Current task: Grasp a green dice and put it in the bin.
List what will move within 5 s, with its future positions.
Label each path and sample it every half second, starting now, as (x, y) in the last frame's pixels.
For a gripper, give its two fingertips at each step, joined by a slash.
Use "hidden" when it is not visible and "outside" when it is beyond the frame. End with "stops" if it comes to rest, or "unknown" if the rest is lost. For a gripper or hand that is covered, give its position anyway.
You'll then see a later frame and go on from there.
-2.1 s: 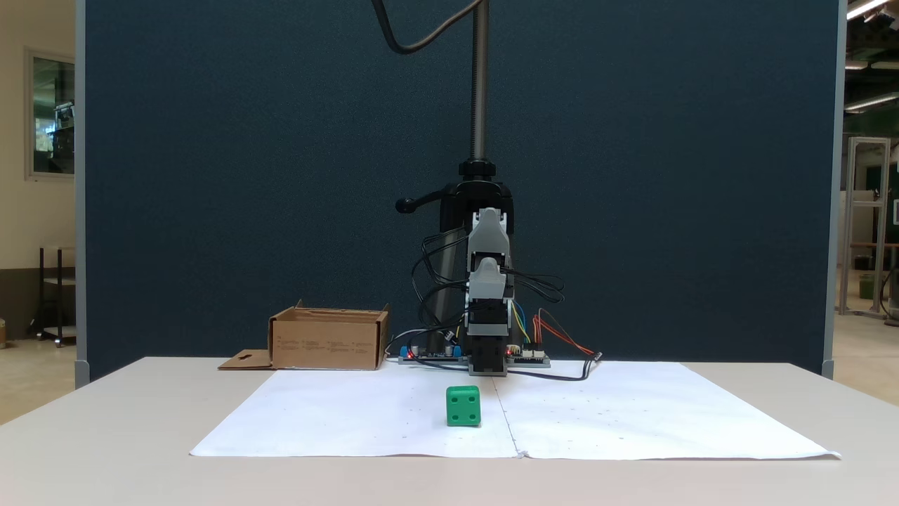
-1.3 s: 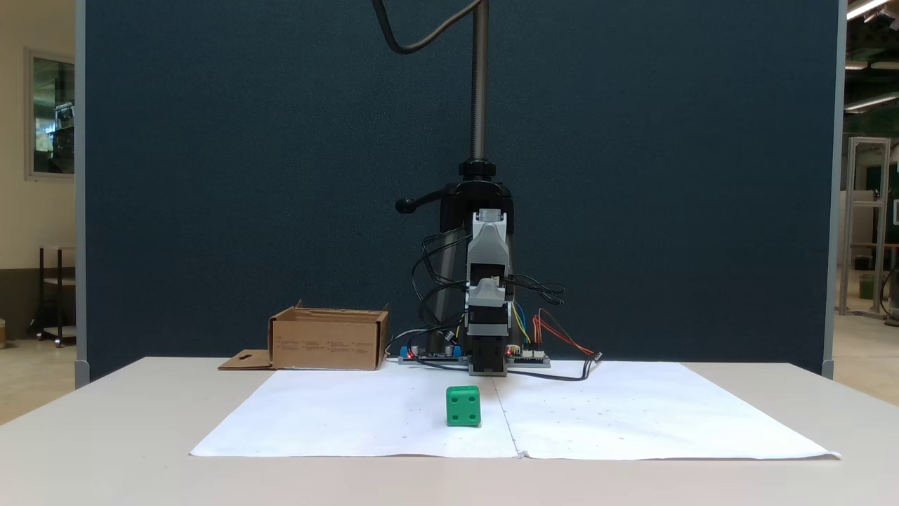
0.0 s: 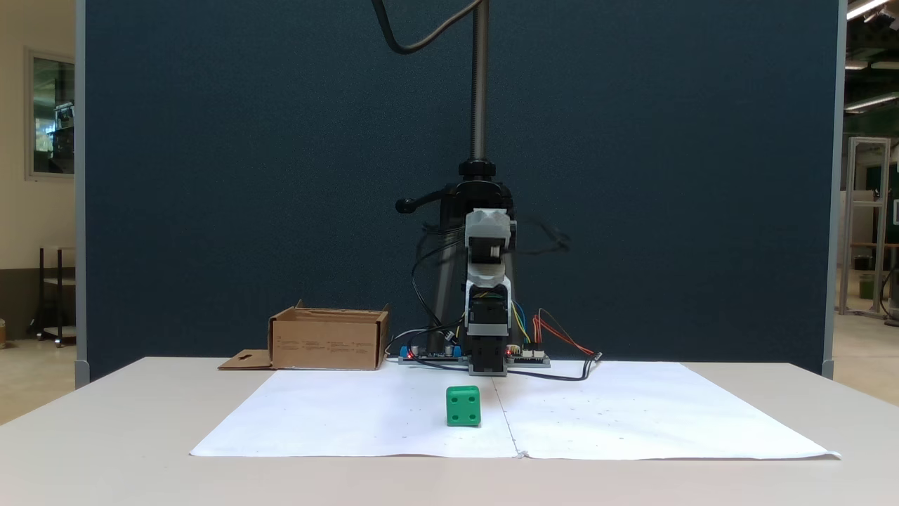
gripper: (489, 217)/(491, 266) (503, 234)/(501, 272) (488, 290)/(490, 301) (477, 292)/(477, 302) (475, 317)/(475, 319) (471, 341)/(476, 341) (469, 361)/(476, 358) (460, 382)/(469, 375) (446, 381)/(459, 374) (464, 373)/(471, 366) (471, 369)/(476, 364)

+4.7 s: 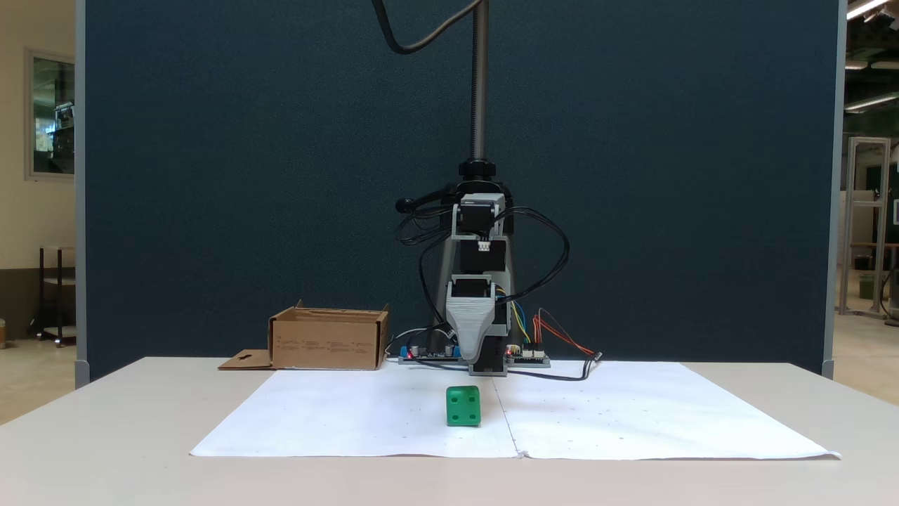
gripper: (470, 370)/(475, 364) (471, 369)/(476, 364) (470, 382)/(475, 374) (470, 398)/(475, 387) (462, 411)/(469, 399) (461, 427)/(468, 412) (461, 434)/(468, 420) (454, 437)/(462, 423) (453, 437)/(462, 424) (457, 437)/(464, 426) (463, 436)/(468, 427)

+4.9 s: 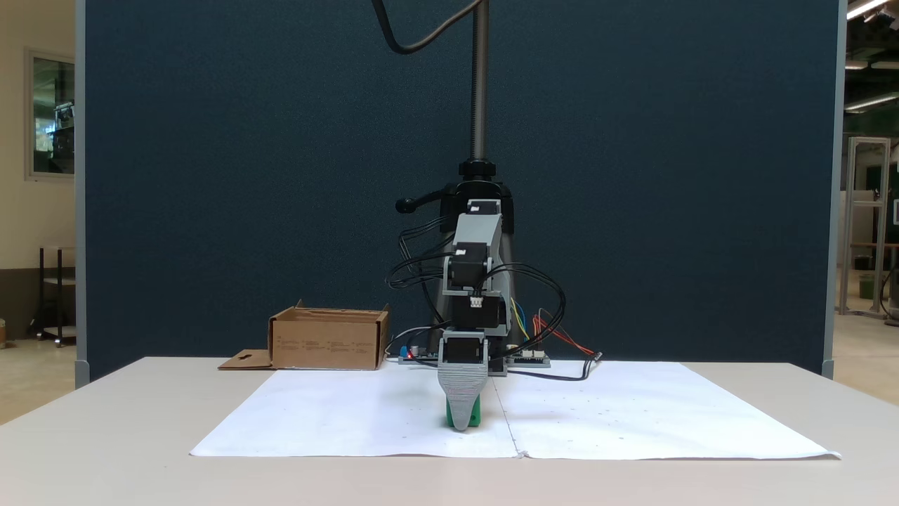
green dice: (464, 406) (462, 406) (460, 406) (446, 358) (385, 283) (333, 252) (335, 275) (335, 290) hidden hidden hidden
gripper: (464, 437)/(468, 427) (459, 436)/(464, 427) (460, 435)/(464, 428) (445, 392)/(451, 392) (382, 273)/(395, 285) (284, 258)/(304, 268) (314, 290)/(332, 295) (316, 305)/(334, 310) (296, 303)/(333, 310) (262, 211)/(295, 243) (393, 161)/(412, 209)

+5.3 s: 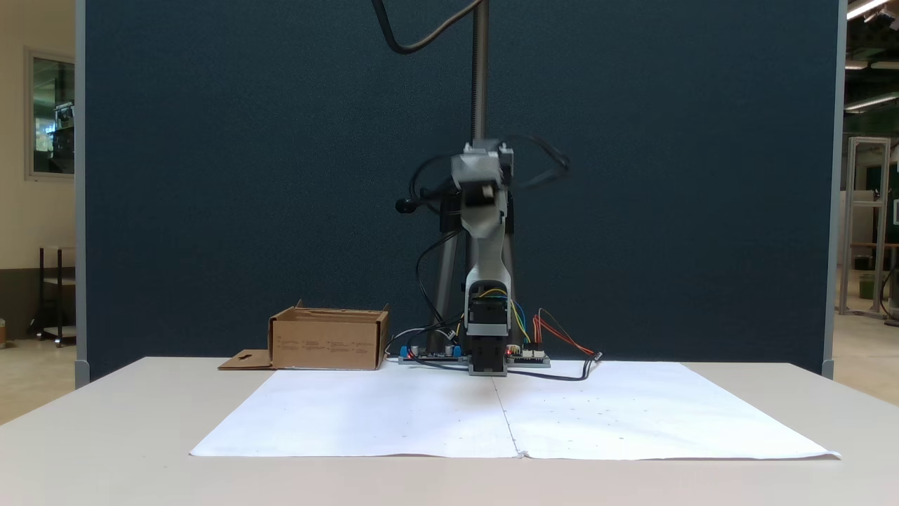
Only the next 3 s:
gripper: (474, 169)/(483, 217) (500, 239)/(504, 284) (492, 322)/(496, 360) (491, 312)/(495, 354) (486, 249)/(490, 294) (486, 229)/(490, 273) (482, 229)/(486, 273)

